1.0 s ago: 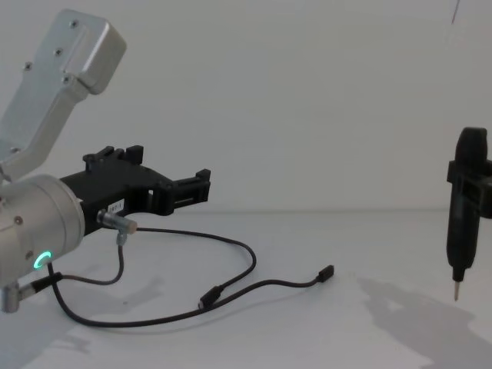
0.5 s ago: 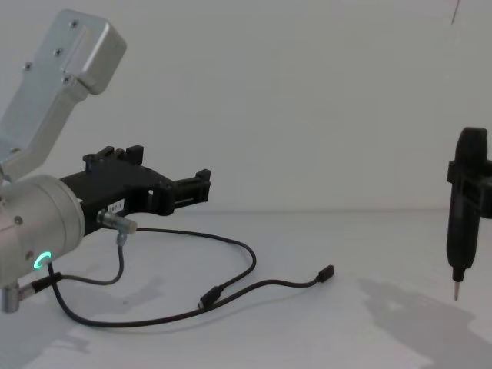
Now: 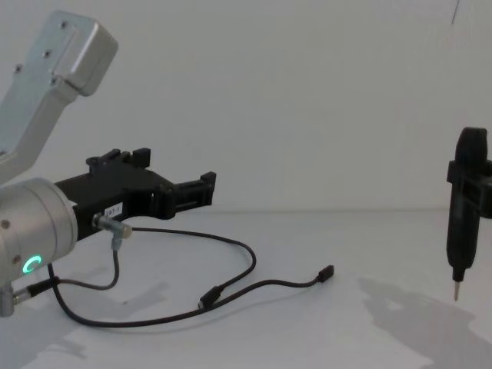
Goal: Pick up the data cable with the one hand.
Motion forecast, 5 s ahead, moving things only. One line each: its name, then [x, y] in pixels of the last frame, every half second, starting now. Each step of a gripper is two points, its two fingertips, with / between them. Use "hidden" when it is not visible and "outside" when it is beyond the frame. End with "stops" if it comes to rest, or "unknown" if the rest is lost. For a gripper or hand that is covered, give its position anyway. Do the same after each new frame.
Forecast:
black voltage tester pen: [465, 208] [465, 208] [465, 208] [465, 208] [465, 208] [465, 208] [465, 208] [465, 208] [445, 176] [421, 152] [398, 134]
left gripper: [144, 157]/[210, 181] [168, 187]/[229, 215] [203, 239]/[255, 278] [227, 264]/[277, 305] [255, 274]/[298, 308] [267, 281]/[295, 303] [275, 289]/[286, 298] [269, 270]/[276, 276] [264, 255]/[270, 261] [262, 250]/[268, 256] [261, 248]/[267, 254]
right gripper: [453, 172]/[473, 168] [453, 172]/[473, 168] [453, 172]/[473, 168] [453, 172]/[473, 168] [453, 172]/[473, 168] [453, 172]/[473, 168] [453, 172]/[473, 168] [453, 172]/[473, 168] [436, 140]/[457, 138] [413, 117]/[434, 116] [390, 97]/[410, 97]

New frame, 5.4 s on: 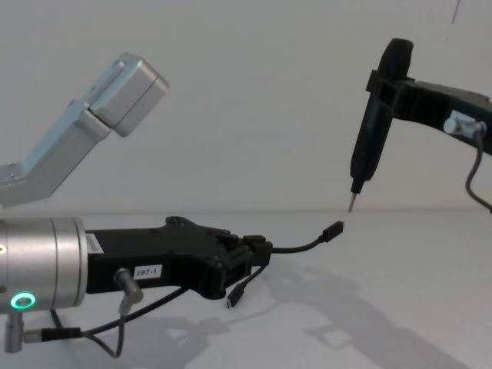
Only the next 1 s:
black voltage tester pen: [379, 118] [372, 128] [367, 133]
right gripper: [372, 81]/[391, 82] [366, 91]/[386, 92] [363, 97]/[382, 98]

